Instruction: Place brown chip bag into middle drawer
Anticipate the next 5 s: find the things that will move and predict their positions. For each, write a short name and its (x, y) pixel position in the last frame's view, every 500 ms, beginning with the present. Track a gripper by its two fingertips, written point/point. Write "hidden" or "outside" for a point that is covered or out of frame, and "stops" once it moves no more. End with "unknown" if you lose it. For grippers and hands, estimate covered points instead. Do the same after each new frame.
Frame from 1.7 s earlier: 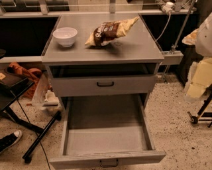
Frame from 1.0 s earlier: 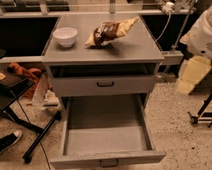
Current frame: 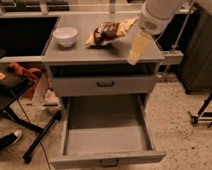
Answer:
brown chip bag: (111, 32) (111, 32) (111, 32) (111, 32) (111, 32) (111, 32) (111, 32) (111, 34) (113, 38) (120, 36) (125, 36)
robot gripper: (132, 63)/(140, 18) (125, 57)/(134, 16) (118, 51)/(128, 14) (106, 48)/(117, 15) (99, 44)/(110, 17) (94, 44)/(106, 19) (91, 46)/(103, 22) (92, 48)/(103, 27) (99, 47)/(104, 35) (107, 40)/(110, 32) (113, 37)/(116, 30)

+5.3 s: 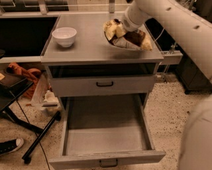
brown chip bag: (127, 36) (128, 44) (129, 57) (127, 60) (122, 70) (123, 102) (121, 124) (119, 123) (114, 124) (107, 127) (106, 128)
robot gripper: (116, 36)/(119, 29) (116, 44)/(119, 36) (116, 56)/(119, 47) (116, 60)/(118, 51) (114, 69)/(116, 61) (117, 99)/(120, 93) (114, 121)/(116, 115) (112, 121)/(114, 115) (107, 122)/(110, 116) (101, 125)/(103, 120) (99, 125)/(101, 120)

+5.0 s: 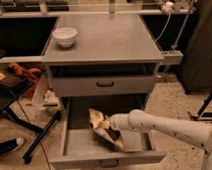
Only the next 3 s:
robot gripper: (99, 125)/(101, 120) (99, 125)/(102, 119) (96, 126)/(101, 117) (95, 128)/(102, 116) (94, 130)/(102, 115) (96, 130)/(104, 114) (102, 128)/(111, 112)

